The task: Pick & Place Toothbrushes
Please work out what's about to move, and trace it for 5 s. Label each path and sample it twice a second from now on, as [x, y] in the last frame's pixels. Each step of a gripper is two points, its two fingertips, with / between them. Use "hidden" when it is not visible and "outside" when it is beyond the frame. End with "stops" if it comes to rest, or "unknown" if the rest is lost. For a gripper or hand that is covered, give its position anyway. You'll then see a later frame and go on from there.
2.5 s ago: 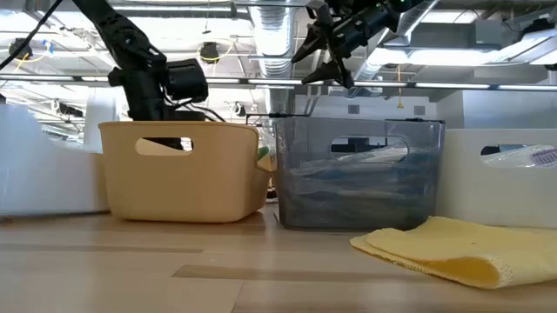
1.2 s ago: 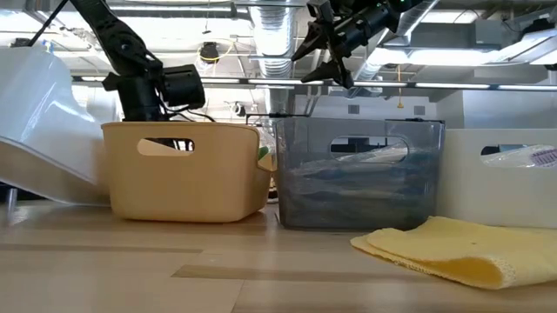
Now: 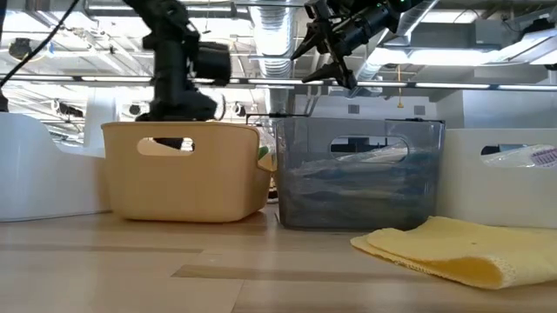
wrapped blue toothbrush: hidden hidden hidden hidden hidden hidden hidden hidden hidden [190, 145] [215, 86]
robot's left gripper: [169, 161]/[172, 160] [177, 163]/[181, 163] [174, 178]/[174, 178] [159, 189]/[159, 189] [170, 193]/[170, 193] [191, 178]/[191, 178] [188, 185]/[192, 187] [187, 198]/[192, 202] [190, 197]/[193, 199] [197, 181]/[198, 181] [238, 71]/[239, 70]
robot's right gripper: [291, 59]/[301, 80] [293, 55]/[302, 77] [293, 53]/[301, 76] [301, 60]/[310, 83] [300, 77]/[310, 96] [290, 104]/[297, 117] [290, 100]/[297, 112] [290, 99]/[297, 111] [290, 97]/[297, 109] [290, 94]/[296, 106] [274, 42]/[276, 57]

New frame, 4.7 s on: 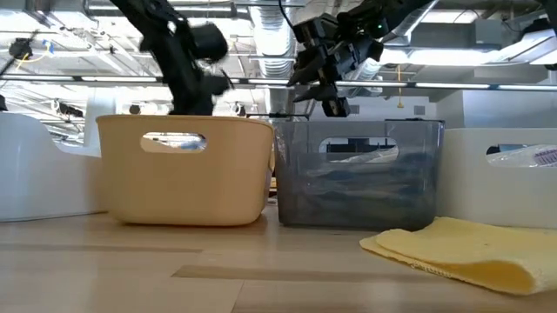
wrapped blue toothbrush: [190, 145] [231, 46] [233, 41] [232, 37] [228, 45] [232, 38] [240, 25] [246, 26] [247, 26] [249, 30] [278, 41]
robot's left gripper: [210, 144]/[210, 144] [246, 41]/[246, 40] [247, 30]/[247, 29] [246, 16]/[246, 15] [246, 21]/[246, 21] [242, 25]/[242, 26] [254, 16]/[254, 17] [262, 11]/[262, 12] [263, 6]/[263, 6] [261, 5]/[261, 10] outside
robot's right gripper: [288, 87]/[293, 100] [270, 12]/[271, 28] outside/[269, 13] outside/[273, 5] outside outside/[280, 4] outside/[272, 9] outside/[269, 1] outside outside outside

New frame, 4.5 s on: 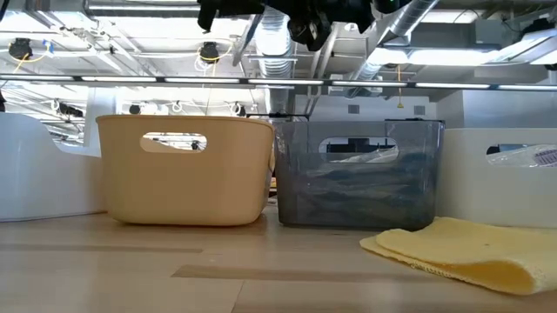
wrapped blue toothbrush: [249, 30] [278, 41] [330, 49] [360, 75] [359, 107] [357, 124] [351, 153] [350, 158] stops
robot's left gripper: [261, 5]/[261, 10] outside outside outside outside outside outside outside [229, 13]/outside [242, 49]/[236, 19] [223, 78]/[225, 58]
robot's right gripper: outside outside outside [365, 65]/[368, 67] [370, 109]/[373, 110] [367, 113]/[377, 117] [363, 106]/[395, 119] [309, 91]/[335, 105] [273, 52]/[284, 63] [280, 79]/[289, 88] [277, 144]/[287, 150]

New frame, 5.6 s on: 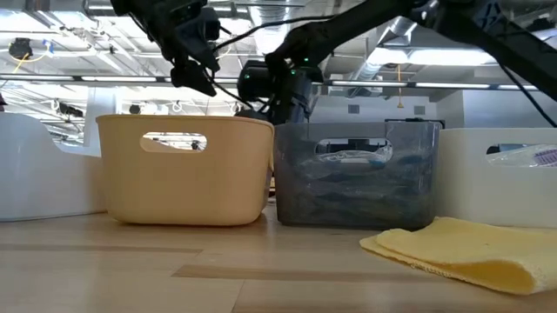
wrapped pale toothbrush: hidden hidden hidden hidden [440, 47] [456, 72] [484, 114] [512, 156] stops
robot's left gripper: [213, 95]/[216, 72] [205, 90]/[208, 67] [202, 77]/[205, 54] [200, 78]/[207, 60] [198, 79]/[208, 65] [206, 73]/[214, 57] [207, 73]/[213, 55] [207, 73]/[213, 55] [203, 86]/[212, 74] [179, 130]/[179, 129] [64, 120]/[64, 120]
robot's right gripper: [266, 180]/[277, 184] [264, 205]/[283, 208] [277, 206]/[279, 206] [288, 129]/[288, 129] [372, 43]/[372, 44] [446, 107]/[446, 107] [481, 151]/[481, 151] [469, 159]/[478, 161] [385, 119]/[406, 128] [326, 112]/[327, 113] [348, 127]/[348, 127]

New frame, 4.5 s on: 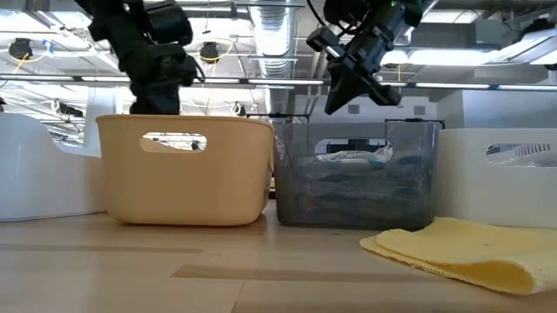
white plastic bin: [45, 170] [45, 170] [45, 170] [47, 170] [60, 167] [98, 166] [150, 167] [201, 167] [206, 163] [207, 165] [205, 168]
tan plastic bin: [184, 170] [184, 170] [184, 170] [186, 170] [209, 170] [282, 171] [330, 173] [366, 174] stops
translucent gray bin: [355, 175] [355, 175] [355, 175] [356, 175] [373, 175] [438, 177] [477, 178] [504, 179] stops
cream plastic bin: [501, 178] [501, 178] [501, 178] [501, 178] [508, 178] [539, 177] [549, 177] hidden hidden hidden hidden
folded yellow cloth: [477, 253] [477, 253] [477, 253] [477, 253] [484, 251] [514, 241] [533, 236] [545, 235] stops
wrapped blue toothbrush: [350, 158] [350, 158] [350, 158] [351, 158] [371, 159] [443, 161] [487, 162] [517, 162] stops
robot's left gripper: [179, 130]/[179, 129] [64, 120]/[64, 120] [4, 112]/[4, 112] outside [15, 140]/[15, 140] [53, 143]/[53, 143] [94, 153]/[94, 153] [156, 152]/[156, 152] [171, 127]/[171, 127] [164, 122]/[164, 122] [156, 149]/[157, 149]
robot's right gripper: [326, 112]/[327, 113] [348, 127]/[348, 127] [355, 133]/[355, 133] [355, 133]/[355, 133] [358, 133]/[358, 133] stops

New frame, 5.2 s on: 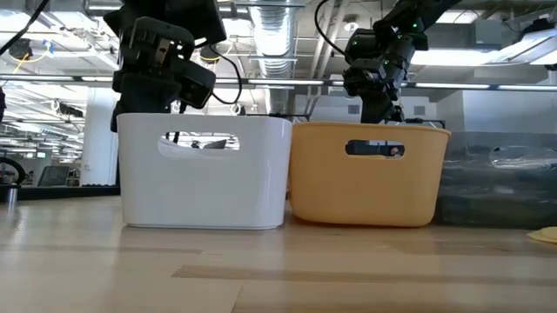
robot's left gripper: [151, 151]/[152, 149] [120, 169]/[122, 164] [169, 90]/[169, 90] [168, 36]/[168, 36] [142, 44]/[142, 44] [124, 63]/[124, 63] [134, 74]/[134, 74] [137, 100]/[137, 100] [136, 116]/[136, 115] stops
robot's right gripper: [361, 132]/[361, 132] [361, 132]/[361, 132] [360, 132]/[360, 132] [360, 132]/[360, 132] [360, 132]/[360, 132] [362, 132]/[362, 132] [357, 128]/[357, 128] [336, 111]/[336, 111] [342, 83]/[342, 83] [374, 70]/[374, 70] [407, 39]/[407, 39]

